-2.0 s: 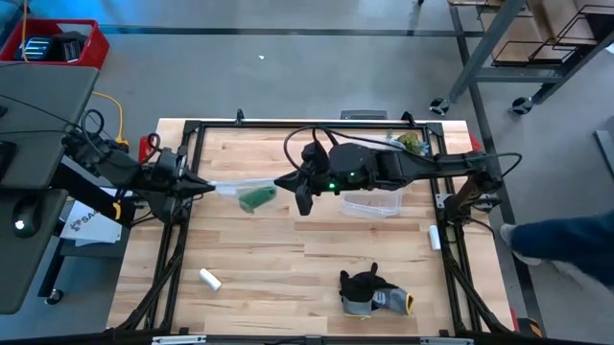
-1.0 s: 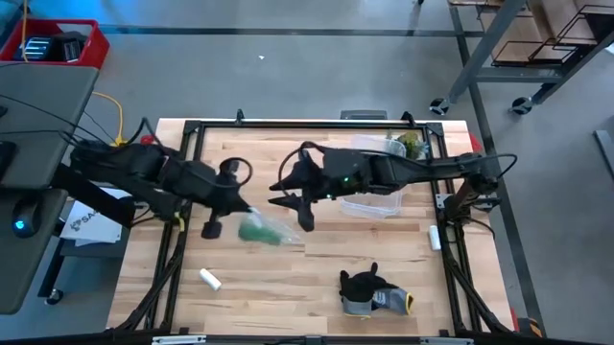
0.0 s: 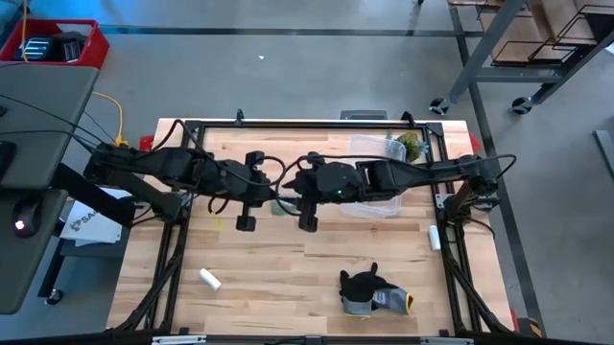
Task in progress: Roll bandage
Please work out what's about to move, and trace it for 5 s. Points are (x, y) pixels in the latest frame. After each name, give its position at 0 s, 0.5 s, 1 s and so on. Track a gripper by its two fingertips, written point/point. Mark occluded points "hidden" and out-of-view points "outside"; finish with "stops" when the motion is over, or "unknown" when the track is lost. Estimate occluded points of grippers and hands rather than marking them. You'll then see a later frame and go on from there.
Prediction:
robot's left gripper: (279, 196)/(279, 196) (279, 195)/(279, 195) (271, 186)/(271, 186) (270, 188)/(269, 191) (276, 187)/(276, 198) (280, 186)/(280, 188) (280, 186)/(281, 194) (275, 173)/(278, 184) (279, 182)/(281, 191) (280, 181)/(281, 186) (281, 185)/(281, 186)

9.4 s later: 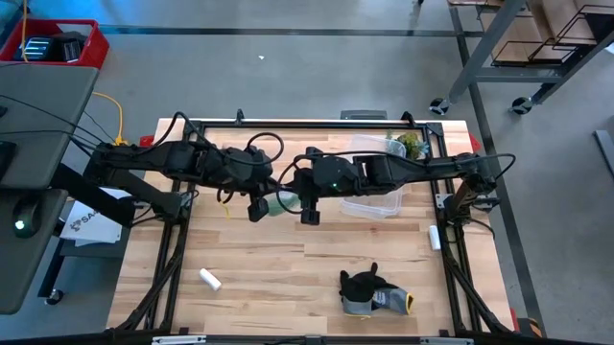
clear zip bag with green bandage: (282, 201) (282, 200) (254, 207) (252, 204) (251, 202) (253, 206) (254, 203) stops
robot's left gripper: (281, 186)/(282, 188) (281, 186)/(281, 186) (279, 188)/(279, 188) (268, 188)/(268, 188) (257, 193)/(257, 193) (261, 188)/(261, 188) (264, 185)/(264, 185) (263, 185)/(263, 185) (256, 174)/(256, 174) (254, 178)/(255, 185) (261, 185)/(262, 200)
robot's right gripper: (284, 187)/(284, 187) (284, 188)/(284, 188) (283, 195)/(283, 195) (284, 195)/(284, 195) (275, 196)/(275, 192) (272, 207)/(273, 190) (271, 205)/(271, 193) (270, 199)/(270, 198) stops

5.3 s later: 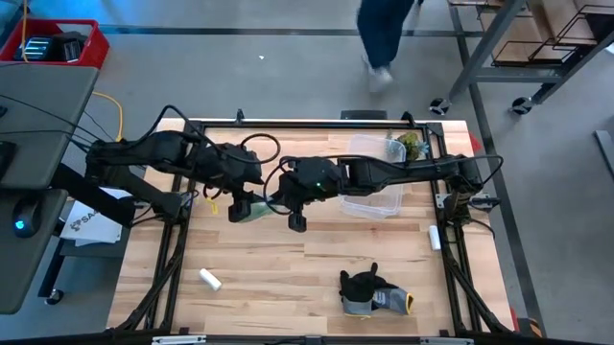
robot's left gripper: (263, 182)/(264, 198) (265, 196)/(265, 202) (262, 195)/(262, 195) (256, 201)/(256, 201) (246, 206)/(246, 206) (248, 196)/(248, 201) (260, 191)/(261, 207) (259, 196)/(259, 212) (264, 198)/(265, 212) (260, 198)/(261, 204) (263, 195)/(264, 204)

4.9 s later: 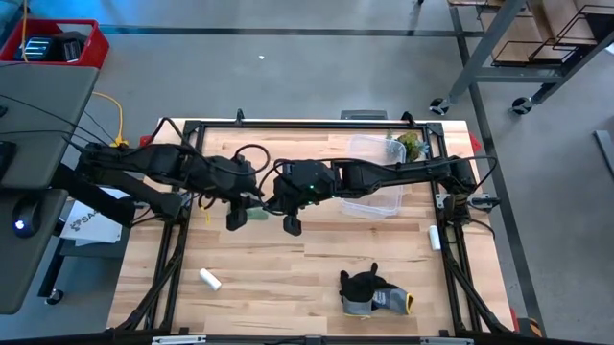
robot's left gripper: (263, 195)/(264, 203) (261, 197)/(262, 206) (263, 200)/(263, 201) (261, 203)/(261, 203) (259, 205)/(259, 205) (260, 202)/(260, 202) (252, 200)/(252, 200) (251, 202)/(251, 202) (257, 203)/(257, 203) stops

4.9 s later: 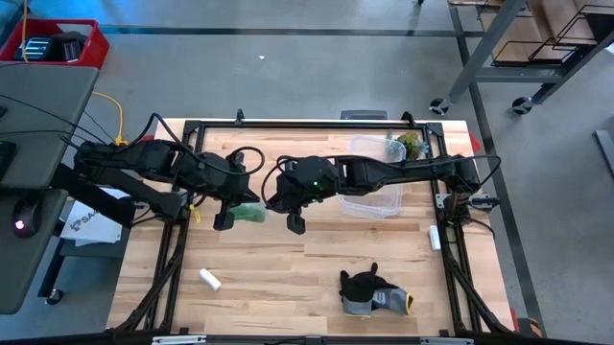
clear zip bag with green bandage: (248, 210) (244, 206) (240, 203) (241, 201) (252, 206) (278, 202) (342, 186) hidden (372, 186) (369, 187) (367, 188)
robot's left gripper: (258, 199)/(258, 199) (255, 197)/(255, 197) (248, 188)/(248, 188) (246, 187)/(246, 187) (262, 197)/(262, 197) (272, 183)/(272, 185) (247, 171)/(248, 186) (231, 155)/(233, 169) (233, 157)/(235, 171) (235, 156)/(237, 170) (241, 162)/(244, 175)
robot's right gripper: (266, 208)/(266, 205) (270, 207)/(270, 206) (275, 209)/(275, 209) (276, 200)/(278, 192) (272, 204)/(273, 191) (277, 204)/(277, 203) (331, 186)/(331, 186) (371, 167)/(371, 167) (373, 182)/(379, 182) (393, 145)/(402, 147) (412, 162)/(413, 162)

